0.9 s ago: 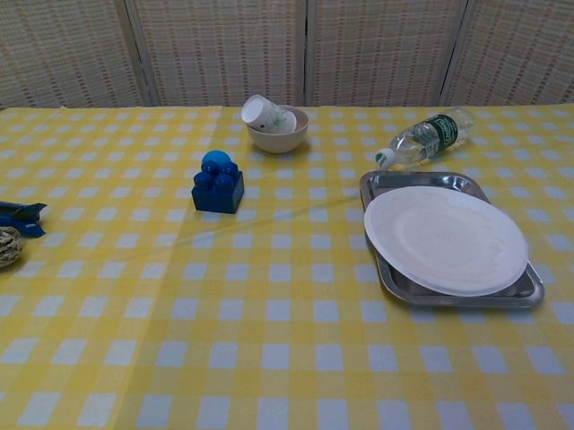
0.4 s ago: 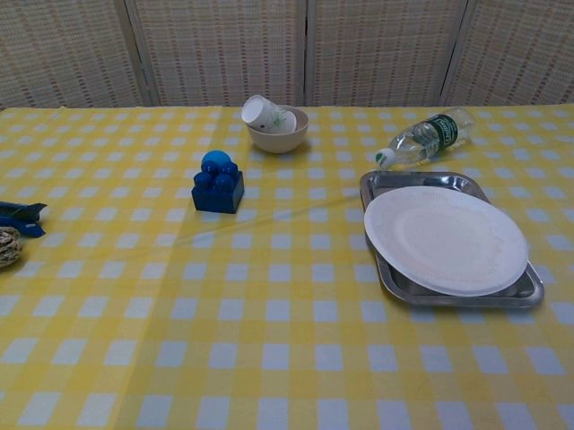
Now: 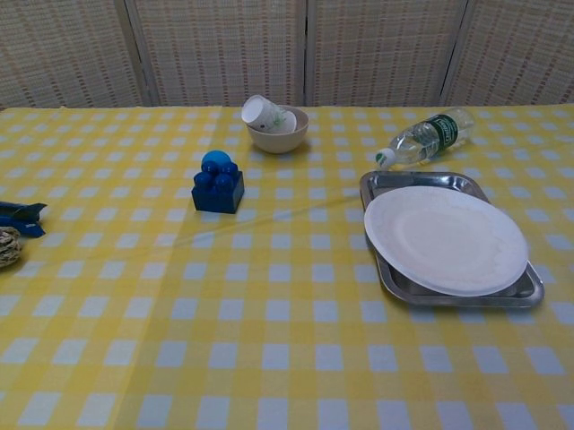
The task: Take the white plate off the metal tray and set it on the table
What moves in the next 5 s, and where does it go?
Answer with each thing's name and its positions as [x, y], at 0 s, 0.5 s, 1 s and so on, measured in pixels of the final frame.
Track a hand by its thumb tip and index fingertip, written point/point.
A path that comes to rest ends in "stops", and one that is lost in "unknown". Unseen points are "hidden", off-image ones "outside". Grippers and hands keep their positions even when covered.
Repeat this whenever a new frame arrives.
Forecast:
white paper plate: [446, 241] [446, 241] [446, 241] [445, 240] [442, 238] [433, 225] [423, 215] [416, 198] [363, 182] [298, 185] [270, 199]
silver robot hand: outside [539, 264]/[514, 222] [526, 284]/[501, 244] [515, 284]/[490, 244] [506, 287]/[484, 250] [490, 264]/[474, 242] [479, 246]/[465, 236] [471, 195]/[462, 190] [413, 140]/[402, 139] [341, 134]/[331, 132] [307, 172]/[289, 142]

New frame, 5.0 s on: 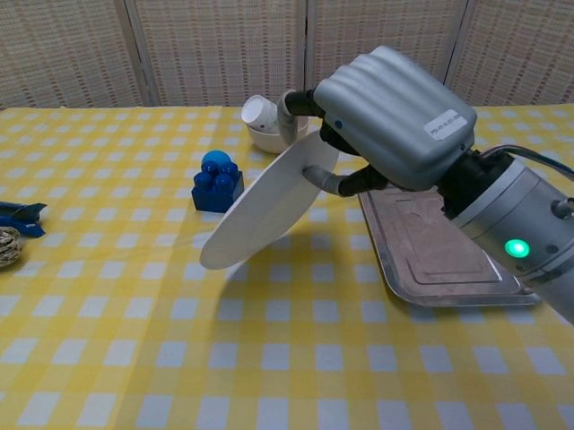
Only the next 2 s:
white paper plate: [270, 199] [287, 218] [305, 260] [286, 269] [279, 283]
silver robot hand: [307, 172]/[289, 142] [324, 219]/[255, 108] [377, 261]/[294, 150] [348, 286]/[267, 182] [382, 302]/[291, 186]

